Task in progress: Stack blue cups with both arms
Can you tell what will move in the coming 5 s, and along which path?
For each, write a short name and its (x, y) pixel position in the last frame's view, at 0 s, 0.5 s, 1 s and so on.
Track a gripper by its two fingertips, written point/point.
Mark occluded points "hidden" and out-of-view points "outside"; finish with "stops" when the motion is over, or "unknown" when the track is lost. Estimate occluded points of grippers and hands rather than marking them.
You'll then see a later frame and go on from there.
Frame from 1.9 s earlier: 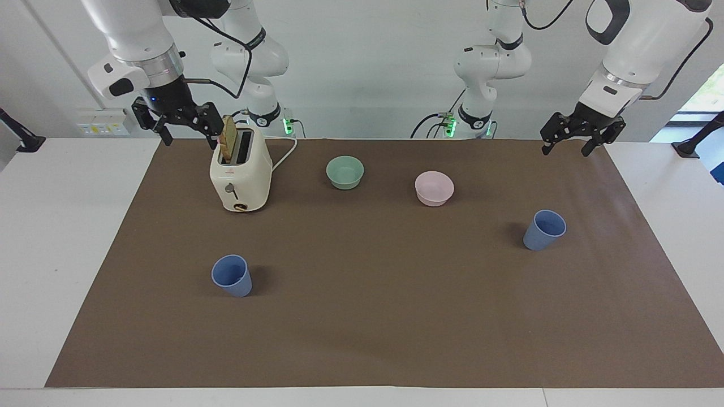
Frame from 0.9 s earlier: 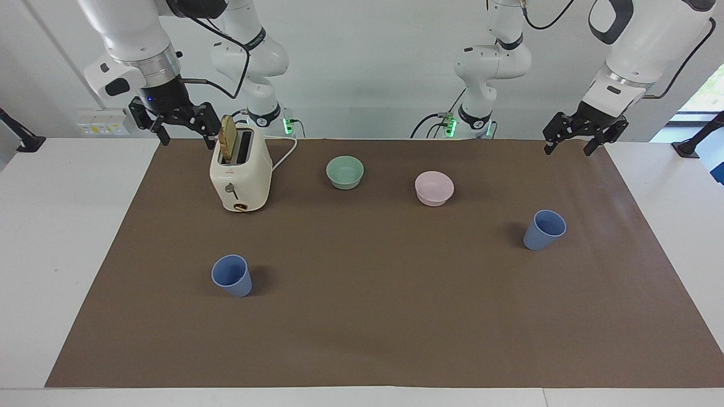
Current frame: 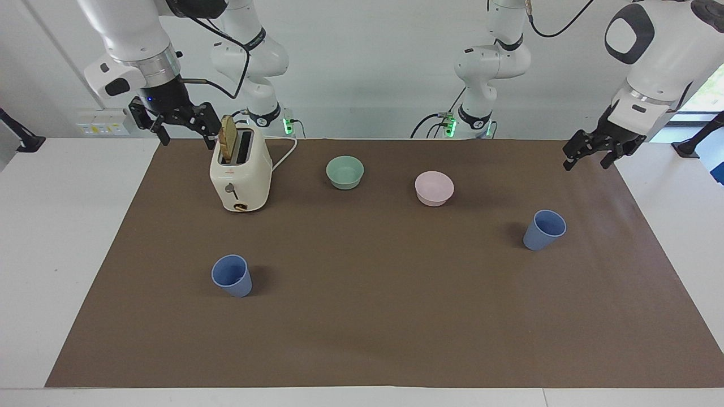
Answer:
blue cup: (544, 230) (544, 230) (544, 230) (544, 230) (544, 230) (544, 228) (542, 224) (534, 224) (494, 222) (428, 219) (394, 230)
robot's left gripper: (569, 167)/(603, 165) (576, 196)/(608, 192) (563, 215)/(592, 210) (549, 220)/(577, 215) (546, 221)/(574, 217) (548, 222)/(569, 219) (555, 222)/(557, 222) (555, 223)/(557, 223) (505, 218)/(507, 218) (439, 212)/(440, 212) (398, 228)/(399, 228)

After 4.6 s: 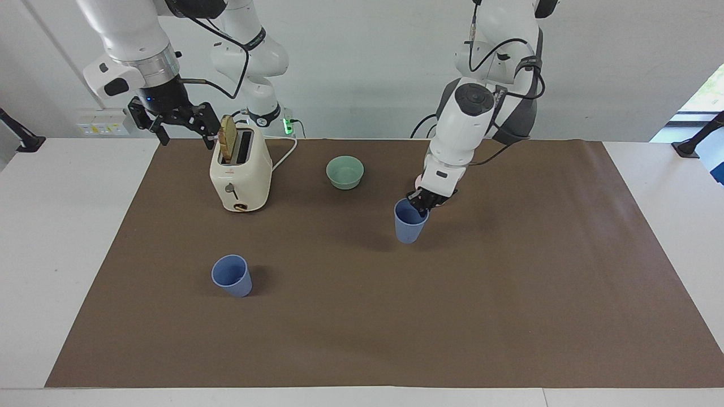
blue cup: (411, 219) (388, 233) (377, 236) stops
robot's left gripper: (422, 215)/(424, 215) (396, 230)/(398, 229) (386, 232)/(387, 231) (388, 233)/(389, 233) (381, 235)/(397, 231) (410, 226)/(439, 217) (489, 199)/(522, 194) (543, 179)/(578, 181) (557, 144)/(595, 146) stops
robot's right gripper: (168, 142)/(210, 146) (166, 142)/(208, 147) (165, 142)/(207, 147) (165, 142)/(207, 147) (163, 144)/(205, 148) (163, 144)/(205, 149) (168, 161)/(210, 165) (168, 210)/(209, 212) (178, 249)/(216, 251) (185, 262)/(222, 263) (194, 270)/(229, 271)

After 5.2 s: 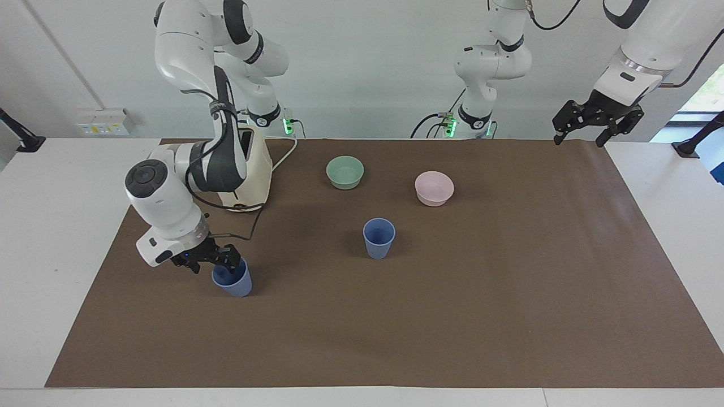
blue cup: (232, 275) (232, 275) (232, 261) (297, 232) (359, 206) (380, 206) (383, 216) (381, 222) (379, 232) stops
robot's right gripper: (199, 271)/(231, 271) (213, 273)/(220, 273) (215, 258)/(217, 258) (275, 224)/(277, 224) (349, 198)/(351, 198) (366, 197)/(368, 197) (366, 213)/(368, 213) (364, 215)/(366, 215) (357, 216)/(370, 215) (339, 209)/(373, 206) (241, 176)/(279, 178)

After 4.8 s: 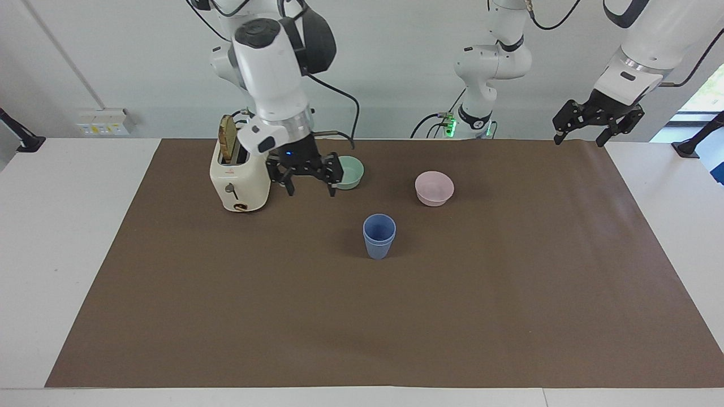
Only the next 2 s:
robot's right gripper: (296, 194)/(334, 194) (189, 151)/(227, 156) (156, 129)/(196, 136) (169, 123)/(209, 128) (170, 123)/(211, 129)

